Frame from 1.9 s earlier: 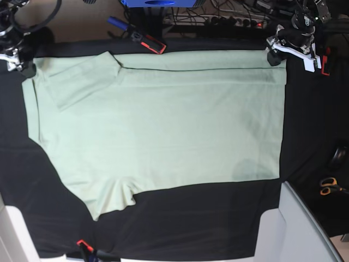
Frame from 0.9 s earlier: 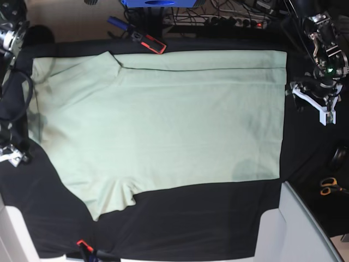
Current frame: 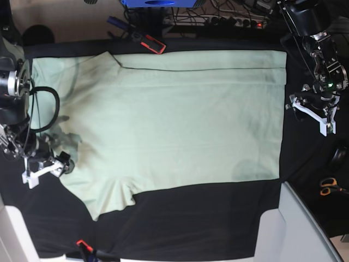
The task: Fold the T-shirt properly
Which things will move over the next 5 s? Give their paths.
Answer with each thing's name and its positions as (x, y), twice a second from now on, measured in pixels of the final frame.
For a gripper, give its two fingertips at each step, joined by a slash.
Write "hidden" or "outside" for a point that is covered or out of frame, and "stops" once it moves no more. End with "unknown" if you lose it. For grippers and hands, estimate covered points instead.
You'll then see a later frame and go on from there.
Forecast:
light green T-shirt: (155, 123) (155, 123) (155, 123) (155, 123) (155, 123) (155, 123) (155, 123) (155, 123) (153, 118) (151, 112) (148, 108)
robot's left gripper: (315, 112)/(297, 116) (315, 112)/(297, 116) (313, 135)/(287, 145) (294, 139)/(269, 150) (289, 142)/(264, 154) (276, 149)/(250, 156) (268, 150)/(258, 153) (263, 151)/(262, 151) (270, 141)/(269, 141) (275, 131)/(274, 131) (288, 111)/(274, 110)
robot's right gripper: (71, 167)/(58, 157) (64, 161)/(59, 158) (62, 160)/(62, 159) (62, 159)/(62, 159) (63, 159)/(62, 159) (63, 159)/(62, 159) (63, 159)/(62, 159) (61, 166)/(61, 166) (59, 163)/(59, 163) (48, 148)/(48, 147) (59, 139)/(49, 132)

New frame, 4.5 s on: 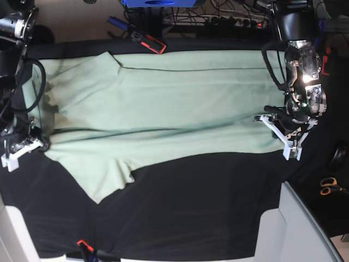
robot's left gripper: (275, 131)/(274, 131) (288, 111)/(274, 110) (295, 113)/(279, 111) (305, 111)/(289, 111) (304, 111)/(288, 111) (305, 111)/(287, 111) (302, 114)/(278, 116) (289, 120)/(268, 127) (289, 121)/(269, 129) (281, 128)/(279, 129) (279, 137)/(278, 137)
robot's right gripper: (48, 148)/(48, 147) (59, 139)/(49, 132) (69, 167)/(54, 157) (69, 155)/(53, 146) (74, 152)/(65, 147) (71, 147)/(70, 147) (79, 148)/(78, 148) (79, 148)/(79, 148) (79, 148)/(79, 148) (79, 148)/(79, 148) (79, 159)/(78, 158)

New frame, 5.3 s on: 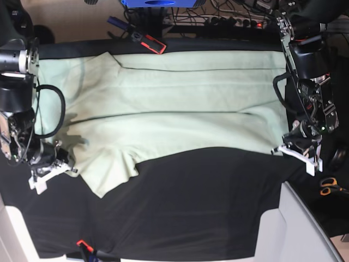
light green T-shirt: (152, 110) (155, 117) (156, 121) (156, 121) (153, 116) (152, 109) (151, 105) stops
robot's left gripper: (284, 151)/(283, 151) (288, 162)/(287, 162) (287, 177)/(286, 177) (280, 172)/(279, 173) (282, 150)/(281, 150) (276, 122)/(275, 122) (280, 111)/(279, 111) (279, 108)/(278, 107) (279, 107)/(277, 107) (299, 116)/(284, 113) (326, 104)/(312, 104)
robot's right gripper: (73, 164)/(73, 164) (70, 176)/(70, 175) (67, 188)/(66, 188) (63, 180)/(62, 179) (65, 170)/(64, 169) (58, 150)/(57, 150) (60, 133)/(59, 132) (59, 131)/(58, 131) (61, 129)/(59, 128) (70, 150)/(54, 141) (71, 174)/(54, 165)

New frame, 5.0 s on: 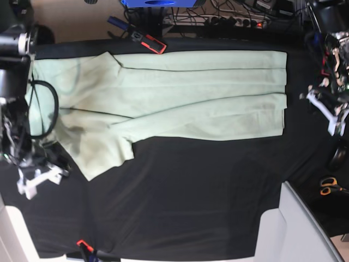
robot's left gripper: (325, 108)/(310, 107) (329, 93)/(314, 93) (329, 92)/(314, 92) (328, 91)/(314, 92) (329, 93)/(314, 93) (329, 93)/(315, 93) (329, 97)/(314, 97) (329, 98)/(315, 98) (329, 98)/(315, 99) (303, 98)/(287, 96) (295, 115)/(271, 110)
robot's right gripper: (69, 172)/(52, 162) (94, 166)/(73, 159) (96, 163)/(85, 160) (89, 173)/(88, 172) (90, 194)/(89, 194) (92, 171)/(92, 170) (79, 144)/(78, 144) (83, 109)/(82, 109) (82, 92)/(81, 92) stops

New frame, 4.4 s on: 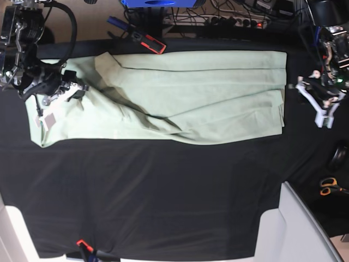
light green T-shirt: (154, 98) (154, 98) (154, 98) (154, 98) (154, 98) (154, 98) (153, 101) (154, 104) (157, 109) (157, 115) (156, 115)
robot's left gripper: (314, 99)/(300, 97) (293, 105)/(270, 101) (297, 105)/(275, 106) (279, 107)/(256, 104) (269, 103)/(267, 103) (286, 123)/(285, 122) (290, 125)/(288, 125) (290, 140)/(288, 140) (290, 161)/(289, 160) (291, 170)/(289, 170) (291, 169)/(289, 168)
robot's right gripper: (83, 91)/(82, 90) (82, 94)/(82, 94) (83, 94)/(82, 94) (85, 94)/(85, 93) (85, 94)/(85, 94) (77, 125)/(77, 125) (70, 145)/(69, 144) (62, 157)/(61, 156) (58, 165)/(57, 165) (55, 175)/(55, 175) (52, 185)/(51, 184)

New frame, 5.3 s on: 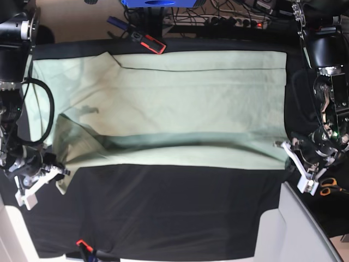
light green T-shirt: (156, 111) (153, 104) (151, 99) stops
robot's left gripper: (289, 164)/(287, 164) (292, 138)/(290, 137) (270, 116)/(269, 114) (266, 105)/(265, 104) (274, 106)/(273, 105) (277, 109)/(275, 107) (303, 123)/(292, 112) (319, 112)/(298, 102) (314, 89)/(293, 89) (332, 65)/(332, 65) (329, 47)/(328, 47)
robot's right gripper: (62, 173)/(62, 172) (62, 154)/(62, 154) (64, 135)/(63, 135) (53, 121)/(52, 121) (61, 114)/(61, 114) (64, 111)/(54, 99) (49, 129)/(39, 113) (50, 129)/(39, 113) (56, 124)/(44, 110) (154, 105)/(140, 109) (208, 109)/(208, 109)

